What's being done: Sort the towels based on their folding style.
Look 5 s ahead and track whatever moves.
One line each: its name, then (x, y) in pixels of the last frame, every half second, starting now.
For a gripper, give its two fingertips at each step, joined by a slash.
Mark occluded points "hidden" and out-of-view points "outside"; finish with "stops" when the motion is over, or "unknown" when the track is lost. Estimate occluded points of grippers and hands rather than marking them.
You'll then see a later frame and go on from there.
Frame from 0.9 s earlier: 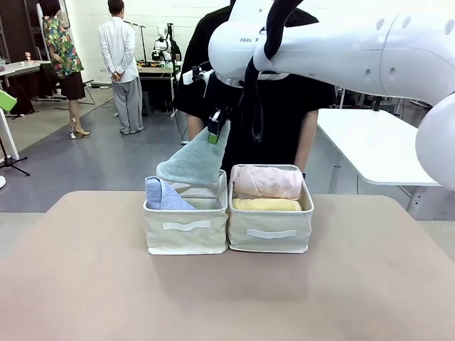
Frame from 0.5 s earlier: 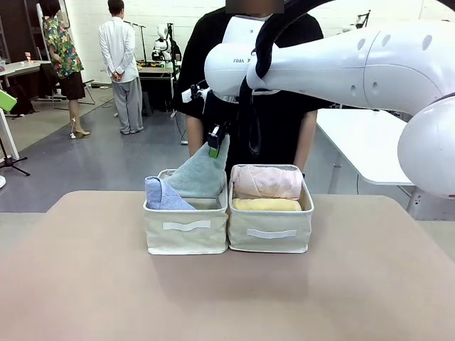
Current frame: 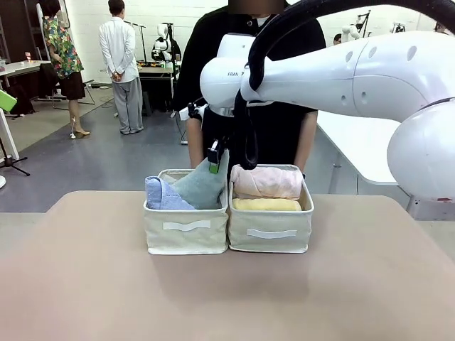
robot's right gripper: (216, 169)/(213, 172) (210, 181)/(208, 184) (209, 182)/(207, 185) (212, 173)/(205, 188) (210, 174)/(204, 188) (210, 171)/(204, 187) (225, 135)/(219, 153) (338, 138)/(330, 163) (368, 164)/(360, 192) (370, 148)/(360, 175) outside

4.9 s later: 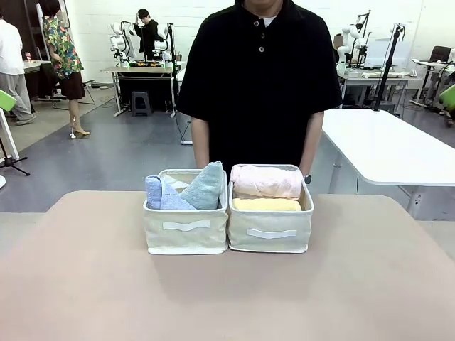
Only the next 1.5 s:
robot's right gripper: (454, 82)/(446, 98) outside outside outside

